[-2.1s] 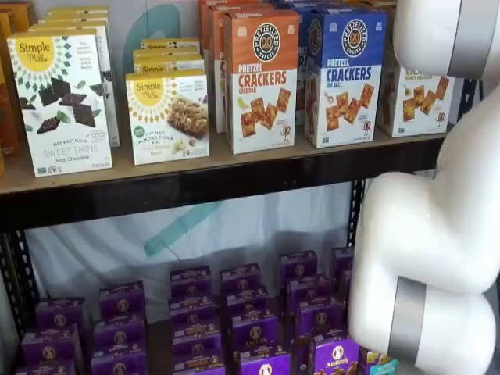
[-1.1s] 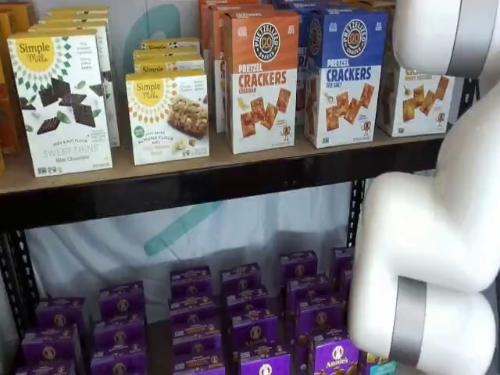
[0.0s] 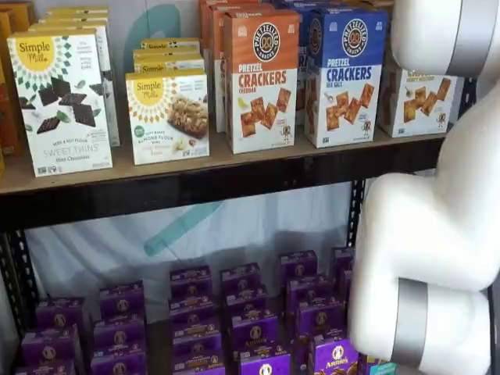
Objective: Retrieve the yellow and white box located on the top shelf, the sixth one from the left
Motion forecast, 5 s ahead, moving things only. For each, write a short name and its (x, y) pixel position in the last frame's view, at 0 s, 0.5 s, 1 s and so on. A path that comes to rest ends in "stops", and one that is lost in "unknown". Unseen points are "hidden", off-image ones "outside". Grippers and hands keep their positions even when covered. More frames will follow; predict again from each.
yellow and white pretzel crackers box: (422, 70) (422, 70) (423, 70) (423, 70) (423, 70) (424, 69) (429, 68) (439, 73) (445, 88) (436, 104) (426, 114)

